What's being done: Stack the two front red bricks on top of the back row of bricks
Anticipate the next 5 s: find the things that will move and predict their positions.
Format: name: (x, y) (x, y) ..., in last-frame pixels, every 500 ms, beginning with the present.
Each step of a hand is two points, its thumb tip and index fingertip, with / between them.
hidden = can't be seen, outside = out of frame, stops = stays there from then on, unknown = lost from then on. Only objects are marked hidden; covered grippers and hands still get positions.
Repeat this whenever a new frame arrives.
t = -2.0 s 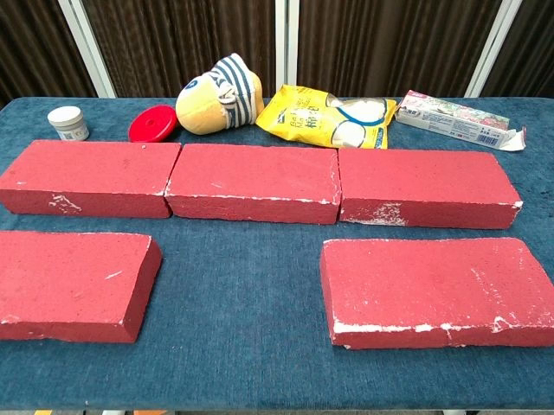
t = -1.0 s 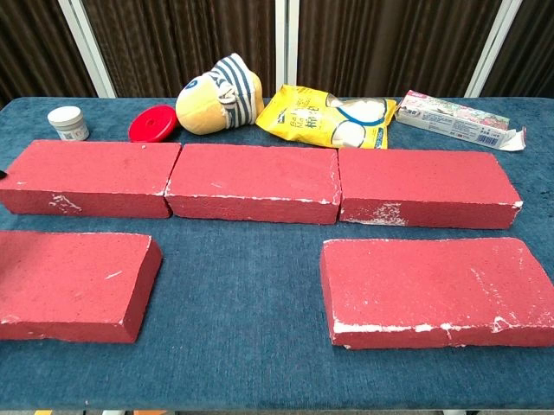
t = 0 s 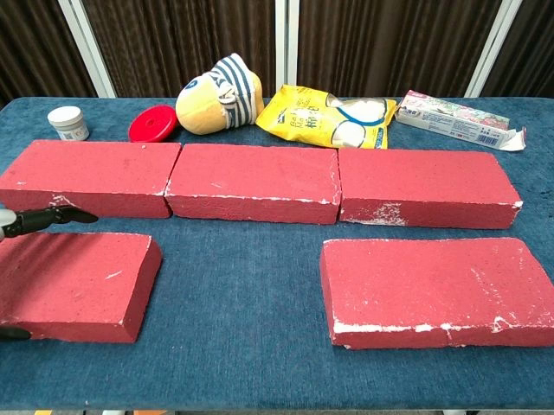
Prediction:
red foam brick: (57, 285) (57, 285) (57, 288) (61, 240) (106, 160) (138, 164) (149, 160) (151, 156) stops
left robot hand: (31, 335)/(99, 220) (22, 337)/(95, 227) (24, 336)/(98, 227) (28, 290)/(98, 179) (103, 195)/(156, 108) (142, 192)/(185, 117) (153, 186)/(196, 115) (156, 183)/(197, 114) (157, 182)/(196, 115) (160, 181)/(199, 116) (163, 180)/(201, 115)

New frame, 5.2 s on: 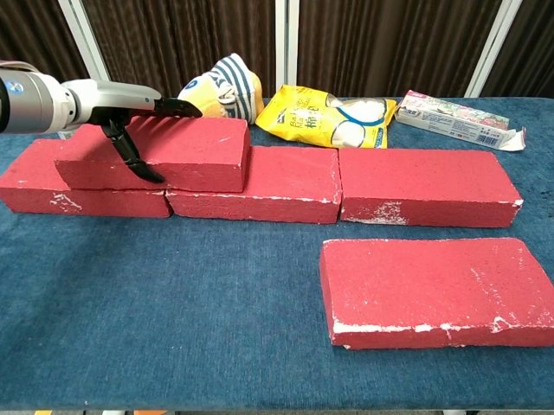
red foam brick with chipped white edge: (440, 293) (440, 293) (440, 293) (440, 293) (440, 293) (440, 293) (440, 293) (440, 293) (439, 292) (436, 288) (435, 255)
left robot hand: (164, 180)/(203, 115) (166, 180)/(205, 115) (167, 180)/(208, 115) (163, 163)/(205, 95) (105, 139)/(138, 65) (0, 134)/(17, 59) outside outside outside outside outside
right robot hand: outside outside outside outside outside outside (537, 284)/(476, 172) (501, 334)/(422, 219) (478, 344)/(401, 233) (463, 342)/(391, 229) (459, 306)/(395, 188)

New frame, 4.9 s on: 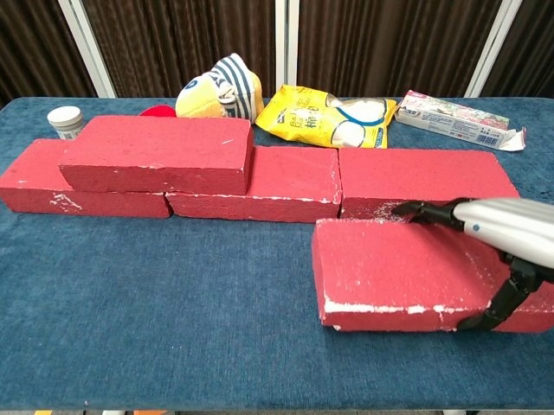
red foam brick with chipped white edge: (434, 276) (417, 155) (387, 117) (363, 138) (352, 148) (347, 154) (343, 157) (338, 158) (337, 161) stops
right robot hand: (457, 326)/(391, 211) (440, 202)/(384, 89) (405, 155)/(357, 61) (378, 170)/(334, 89) (367, 178)/(324, 101) (362, 183)/(321, 107) (357, 187)/(318, 111) (352, 187)/(313, 112) (351, 190)/(312, 116) stops

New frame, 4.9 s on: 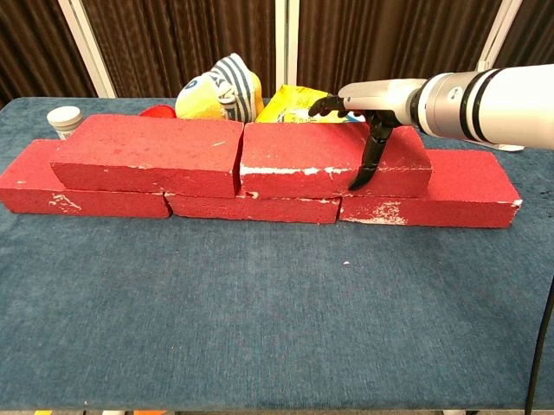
left robot hand: outside outside outside outside outside outside outside (17, 153)/(29, 80) (29, 159)/(42, 88) (48, 158)/(63, 88) (53, 157)/(71, 86)
right robot hand: (349, 188)/(308, 115) (345, 188)/(306, 114) (340, 189)/(304, 113) (336, 189)/(301, 114) (351, 169)/(312, 84) (431, 131)/(394, 44) (450, 151)/(421, 77) (436, 161)/(405, 92) (423, 161)/(388, 94) (421, 166)/(385, 98) (419, 166)/(384, 98)

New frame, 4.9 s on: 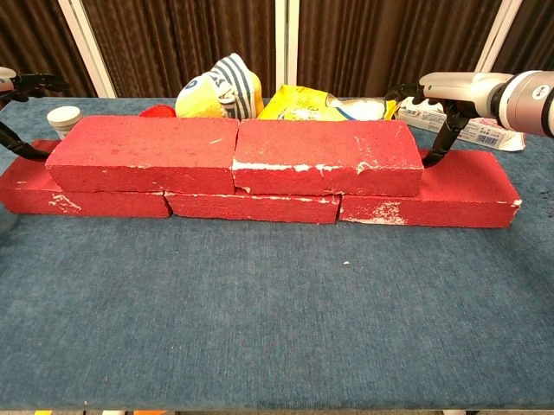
left robot hand: (53, 157)/(70, 86) (55, 153)/(75, 83) (60, 149)/(80, 80) (60, 146)/(80, 79) (60, 141)/(80, 79) (58, 144)/(80, 82) (55, 148)/(78, 84) (54, 149)/(77, 86) (53, 152)/(75, 85) stops

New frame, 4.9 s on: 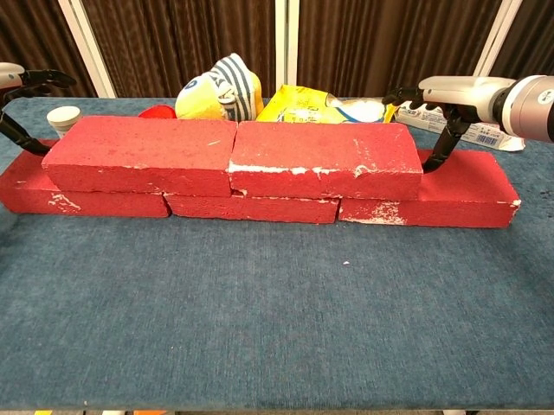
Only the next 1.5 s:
robot's left hand: (61, 117) (53, 112) outside outside
robot's right hand: (401, 134) (408, 132) (489, 100) outside

